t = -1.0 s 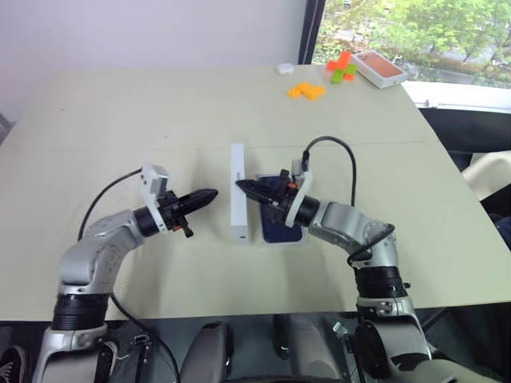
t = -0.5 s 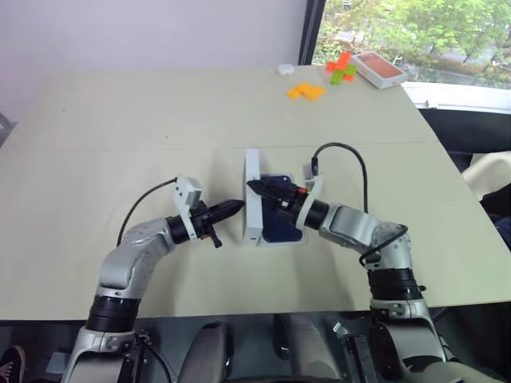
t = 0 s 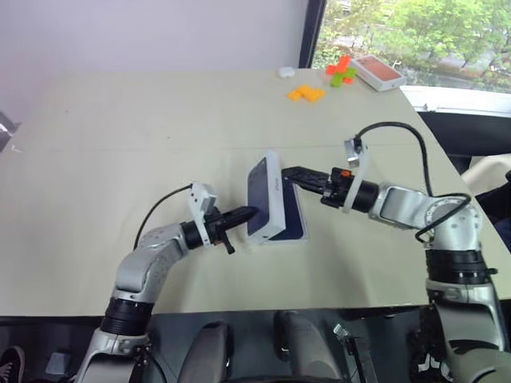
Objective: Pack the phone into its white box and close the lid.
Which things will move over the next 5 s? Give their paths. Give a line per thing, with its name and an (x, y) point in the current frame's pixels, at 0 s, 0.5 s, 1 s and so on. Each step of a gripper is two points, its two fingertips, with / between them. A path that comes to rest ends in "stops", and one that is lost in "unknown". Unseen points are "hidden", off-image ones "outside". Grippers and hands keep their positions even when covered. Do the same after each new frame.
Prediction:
white box lid with blue phone picture: (265, 198) (266, 205) (267, 205) (268, 206) (279, 205) (290, 207) stops
left gripper: (256, 208)/(257, 211) (261, 201)/(262, 203) (248, 200)/(249, 203) (241, 210)/(241, 212) (254, 215)/(254, 217) (263, 212)/(263, 215) (270, 205)/(271, 208) (279, 196)/(279, 199) (276, 195)/(277, 197) (266, 173)/(267, 176) (263, 177)/(264, 180)
right gripper: (283, 171)/(282, 173) (311, 172)/(305, 181) (314, 175)/(303, 188) (303, 193)/(301, 195) (302, 198)/(300, 200) (312, 203)/(311, 206) (311, 207)/(309, 209) (309, 211)/(307, 213) (302, 205)/(301, 207) (298, 168)/(296, 170) (300, 180)/(299, 183)

